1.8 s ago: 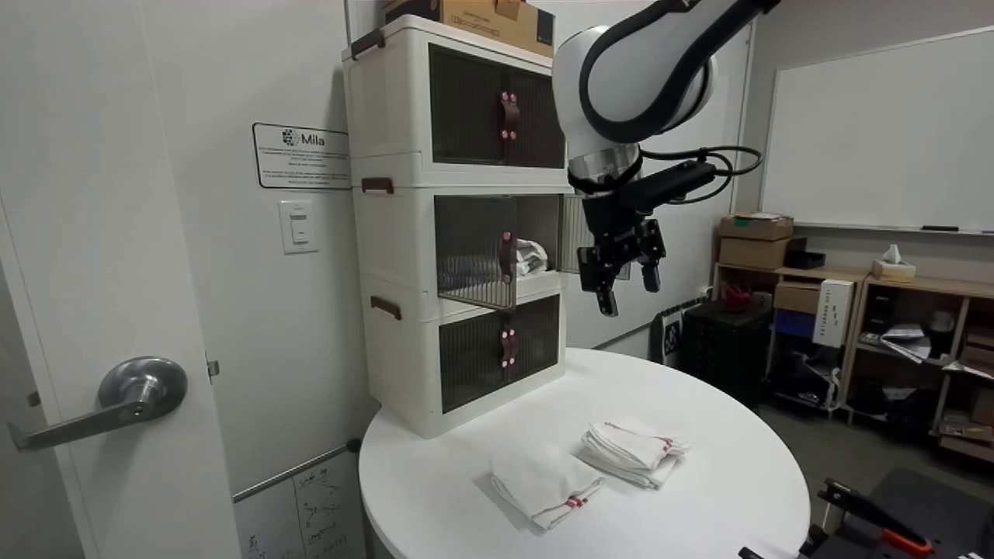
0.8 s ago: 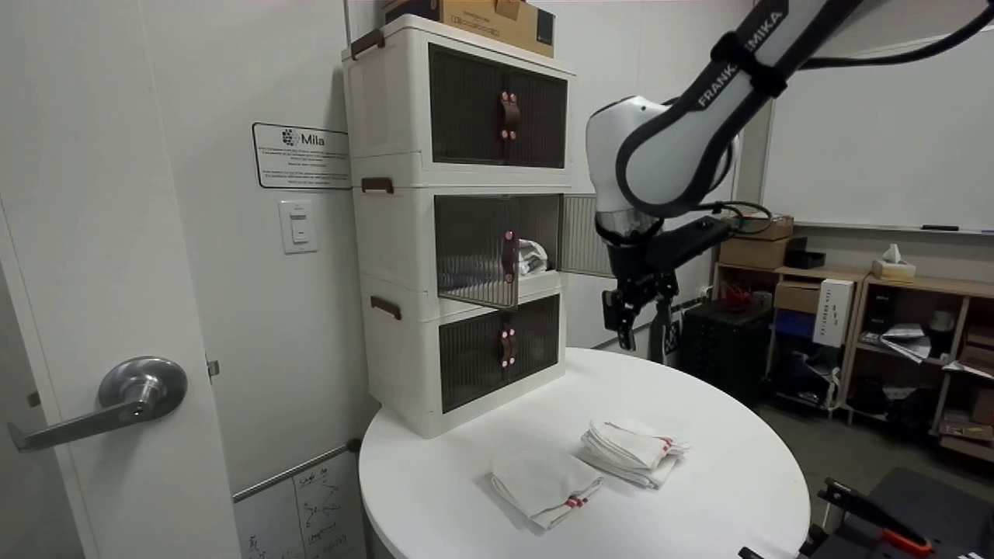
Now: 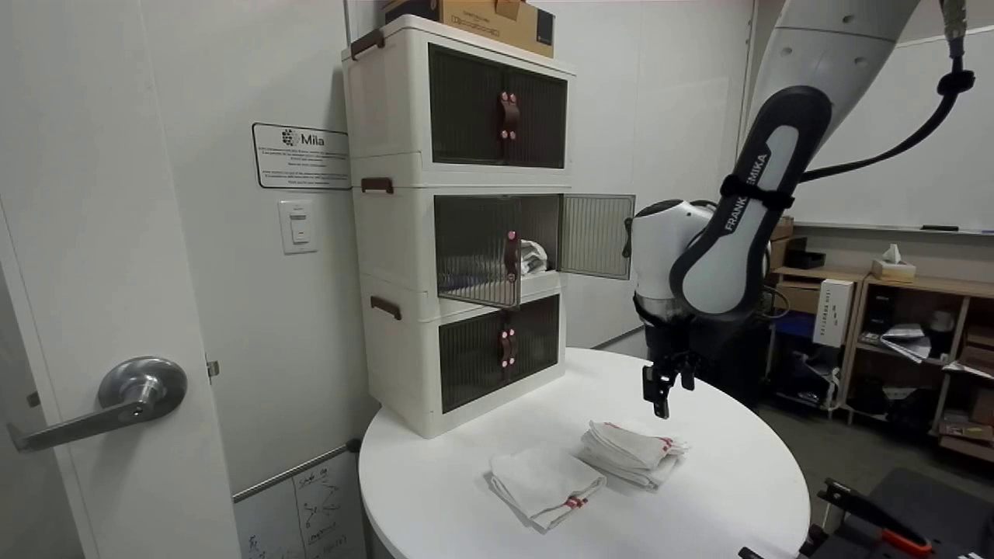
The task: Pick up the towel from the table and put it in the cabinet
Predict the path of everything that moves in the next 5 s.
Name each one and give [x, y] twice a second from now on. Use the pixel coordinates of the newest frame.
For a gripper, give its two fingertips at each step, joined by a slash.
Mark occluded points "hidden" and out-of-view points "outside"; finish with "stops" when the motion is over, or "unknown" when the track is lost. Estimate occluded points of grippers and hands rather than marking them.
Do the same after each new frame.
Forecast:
white towel with red stripes: [634, 444] [634, 444] [634, 444] [634, 444] [632, 446] [612, 434] [582, 415] [564, 358] [546, 302] [523, 266] [503, 250]
gripper: [685, 388]/[661, 415] [674, 416]/[656, 445] [647, 429]/[632, 459] [630, 439]/[619, 465] [625, 451]/[622, 457] [609, 435]/[606, 438] [577, 407]/[574, 409] [545, 342]/[541, 343] [535, 286]/[531, 286] [525, 252]/[521, 251] [497, 235]/[493, 234]

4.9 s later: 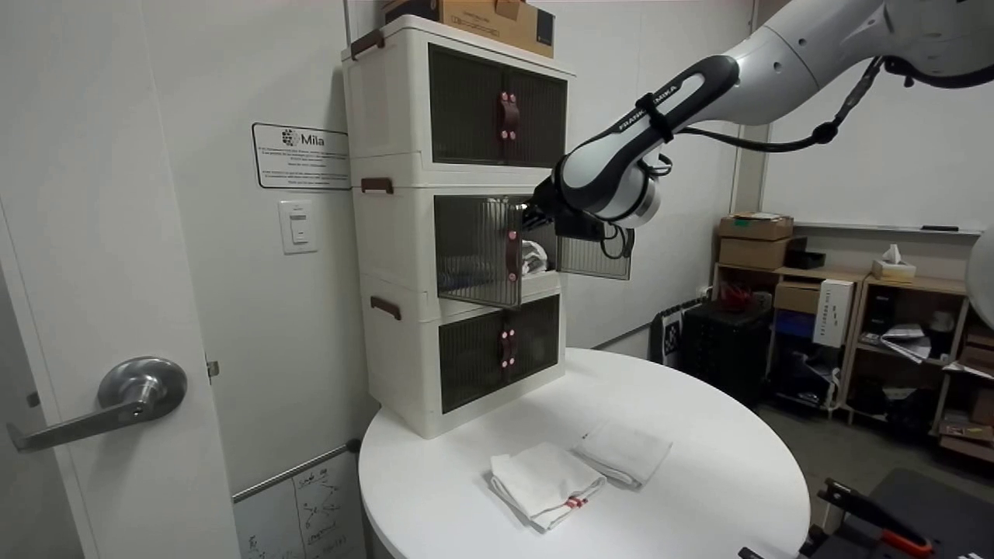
white towel with red stripes: [503, 248] [501, 253] [499, 258] [496, 260] [480, 262] [486, 262] [489, 263] [492, 264] stops
gripper: [504, 236]/[500, 235] [490, 248]/[486, 248] [494, 259]/[490, 259] [492, 260]/[488, 260] [459, 261]/[455, 261] [469, 243]/[464, 243] [480, 231]/[469, 231] [491, 235]/[464, 235] [499, 259]/[470, 264] [511, 259]/[483, 266] [504, 238]/[476, 246]

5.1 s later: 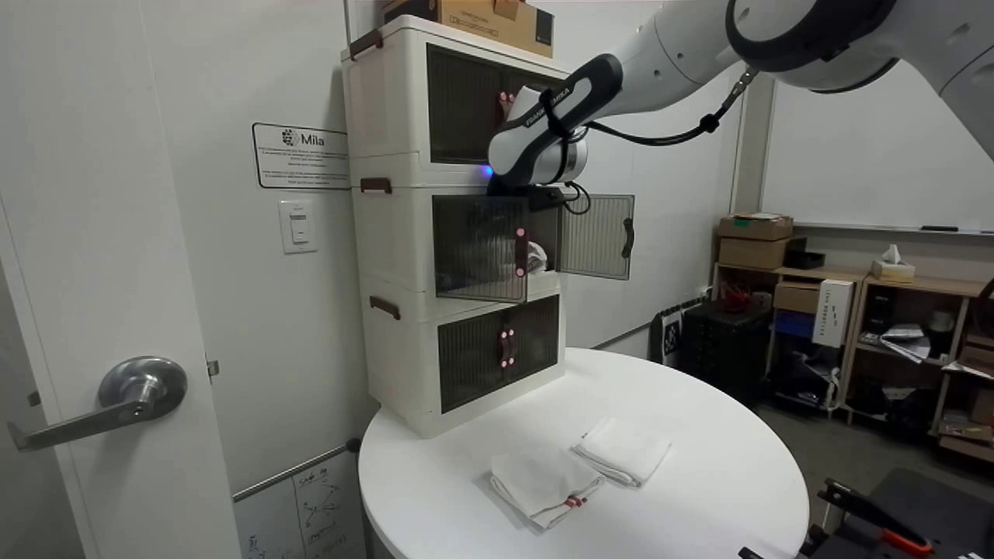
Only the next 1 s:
gripper: [501, 232]/[473, 239] [515, 239]/[491, 243] [552, 248]/[522, 247]

